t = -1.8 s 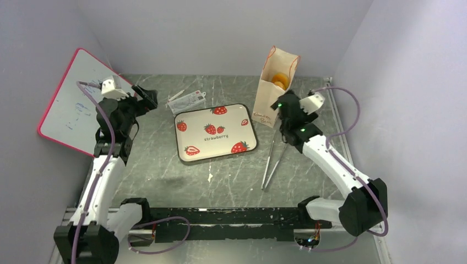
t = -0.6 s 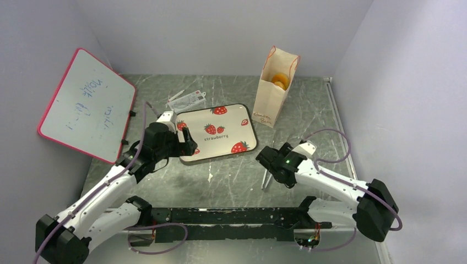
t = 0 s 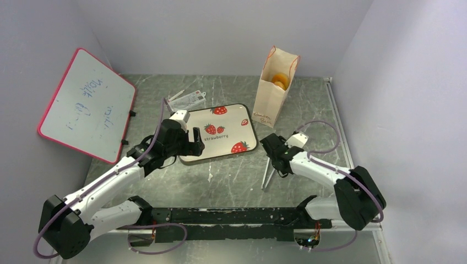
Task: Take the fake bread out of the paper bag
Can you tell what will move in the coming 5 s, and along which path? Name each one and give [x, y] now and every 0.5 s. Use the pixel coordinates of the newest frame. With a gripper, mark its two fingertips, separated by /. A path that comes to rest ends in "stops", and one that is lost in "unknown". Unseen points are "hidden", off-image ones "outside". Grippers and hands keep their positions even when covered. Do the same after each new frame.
metal tongs: [274, 159] [274, 160] [256, 162] [228, 168] [218, 170] [214, 167] [211, 160] [215, 155] [220, 151] stops
robot's left gripper: [186, 144]/[205, 146] [190, 142]/[208, 145] [196, 147]/[213, 151] [202, 137]/[220, 143] [197, 142]/[216, 147] [211, 142]/[211, 142] [200, 138]/[201, 137] [185, 134]/[186, 134] [182, 133]/[199, 127] [179, 127]/[195, 121] [176, 136]/[191, 130]
robot's right gripper: [277, 153]/[290, 162] [281, 162]/[281, 162] [268, 160]/[268, 161] [233, 168]/[234, 168] [225, 164]/[225, 164] [218, 161]/[219, 161] [225, 155]/[225, 155] [225, 147]/[226, 147] [236, 141]/[237, 141] [224, 137]/[238, 135] [218, 142]/[237, 138]

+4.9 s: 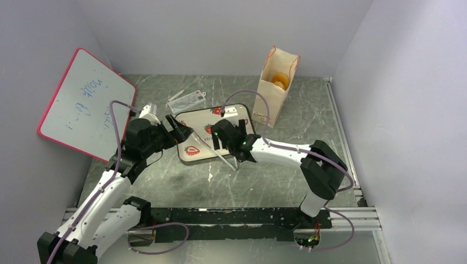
metal tongs: [222, 148] [220, 147] [219, 147] [219, 146] [221, 144] [227, 142] [239, 147] [253, 158] [263, 167] [267, 168] [268, 168]
robot's left gripper: [177, 135]/[192, 129] [172, 137]/[188, 132] [170, 139]/[187, 133] [169, 139]/[187, 134] [166, 136]/[184, 130] [169, 111]/[188, 105] [186, 83]/[205, 79] [226, 65]/[243, 69] [255, 69]/[269, 76] [259, 70]/[275, 78] [263, 76]/[268, 78]
robot's right gripper: [218, 139]/[237, 136] [217, 147]/[236, 142] [214, 150]/[233, 145] [213, 153]/[232, 147] [215, 151]/[231, 146] [220, 145]/[234, 142] [231, 147]/[246, 147] [249, 164]/[264, 166] [260, 171]/[274, 174] [263, 171]/[277, 175] [265, 171]/[279, 174]

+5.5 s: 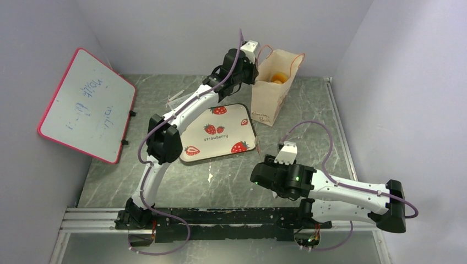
paper bag: [274, 86] [259, 77] [217, 77] [168, 87] [159, 115] [161, 124] [162, 128] [162, 130] [168, 124] [185, 117] [195, 122]
orange ring-shaped fake bread: [279, 80] [264, 79] hidden hidden hidden hidden hidden hidden hidden hidden hidden
metal tongs: [268, 168] [267, 168] [254, 160] [240, 149] [242, 132] [248, 119] [263, 107] [276, 103] [281, 101] [282, 100] [274, 104]
strawberry print tray: [216, 133] [214, 133] [214, 133] [214, 133] [214, 133] [217, 122] [233, 107] [244, 102] stops
clear plastic packet: [187, 101] [187, 101] [187, 101] [187, 101] [187, 101] [188, 100] [189, 91] [189, 91] [189, 91] hidden [189, 91]
robot's left gripper: [261, 74]/[261, 74] [258, 53]/[258, 53] [206, 37]/[207, 37] [149, 58]/[150, 58] [136, 88]/[136, 88] [138, 100]/[139, 99] [145, 104]/[146, 104] [161, 103]/[162, 103] [176, 97]/[177, 98] [176, 90]/[176, 90] [196, 117]/[196, 118]
robot's right gripper: [265, 171]/[279, 173] [265, 170]/[279, 173] [251, 166]/[264, 166] [237, 152]/[249, 152] [237, 137]/[248, 138] [244, 124]/[253, 126] [265, 110]/[273, 114] [271, 116]/[279, 119] [275, 106]/[283, 109] [275, 105]/[283, 109] [263, 106]/[272, 109]

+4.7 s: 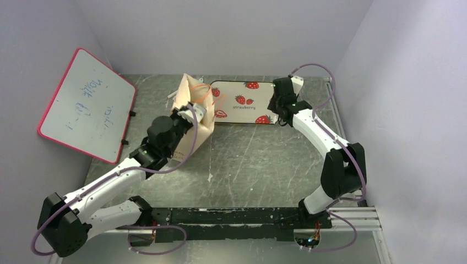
paper bag: [191, 120] [198, 123] [201, 131] [191, 133] [179, 138] [179, 138] [179, 144] [180, 148] [177, 152] [175, 152] [173, 152]
metal tongs: [282, 101] [268, 106] [261, 122] [260, 137] [259, 149] [248, 156] [232, 164] [220, 170] [213, 173] [207, 169] [210, 163]
robot's left gripper: [187, 106]/[188, 107] [204, 125]/[204, 125] [209, 131]/[209, 132] [208, 137]/[208, 137] [201, 134]/[201, 134] [198, 134]/[198, 134] [198, 146]/[198, 146] [190, 148]/[191, 148] [186, 153]/[186, 153] [187, 155]/[187, 156] [185, 156]/[185, 156]
robot's right gripper: [273, 105]/[281, 109] [261, 109]/[270, 111] [254, 123]/[264, 124] [253, 147]/[263, 146] [258, 156]/[269, 155] [246, 165]/[256, 161] [234, 173]/[243, 167] [222, 181]/[229, 174] [217, 186]/[224, 179] [212, 179]/[219, 172] [213, 171]/[221, 165]

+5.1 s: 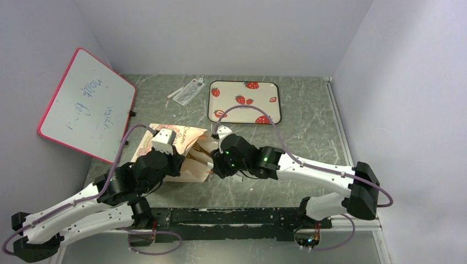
paper bag: [173, 152] [172, 152] [172, 152] [172, 152] [171, 153] [169, 154] [164, 152] [162, 151] [170, 153] [182, 155] [185, 155]
orange ring-shaped fake bread: hidden hidden hidden hidden hidden hidden [198, 140] [216, 122] [227, 96] [224, 86] [223, 89]
metal tongs: [210, 162] [205, 166] [208, 165] [203, 164] [200, 165] [208, 161] [221, 157] [234, 145] [236, 119] [232, 102] [233, 105]
robot's left gripper: [185, 156]/[185, 156] [186, 157]/[186, 157] [187, 157]/[188, 158] [189, 159]/[189, 159] [189, 161]/[190, 161] [186, 158]/[187, 159] [182, 154]/[182, 154] [179, 154]/[180, 154] [191, 155]/[191, 156] [200, 160]/[200, 161] [201, 163]/[201, 163]
robot's right gripper: [214, 170]/[222, 164] [210, 176]/[216, 170] [213, 173]/[221, 167] [209, 172]/[218, 167] [205, 172]/[210, 169] [212, 168]/[215, 166] [226, 169]/[230, 167] [238, 153]/[243, 152] [241, 120]/[246, 122] [229, 107]/[233, 109] [230, 111]/[236, 114]

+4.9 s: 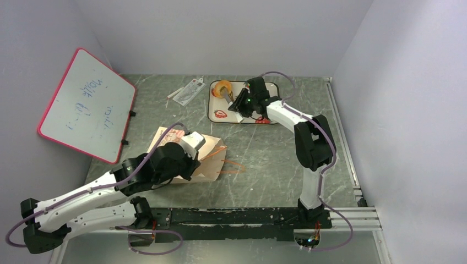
paper bag: [185, 155] [186, 155] [186, 155] [183, 157] [179, 158] stops
metal tongs: [233, 105] [235, 106] [238, 108] [240, 126] [248, 152] [251, 166] [238, 176] [225, 174] stops
robot's left gripper: [200, 163]/[201, 163] [201, 163]/[201, 163] [200, 163]/[200, 163] [199, 166]/[199, 166] [195, 169]/[195, 169] [193, 164]/[193, 164] [192, 164]/[192, 164] [195, 168]/[207, 170] [205, 158]/[221, 162] [200, 156]/[216, 163] [201, 158]/[216, 165]
robot's right gripper: [230, 109]/[235, 113] [233, 113]/[239, 117] [234, 110]/[241, 114] [238, 124]/[244, 127] [248, 159]/[255, 161] [251, 170]/[257, 171] [240, 183]/[245, 183] [225, 180]/[230, 180] stops

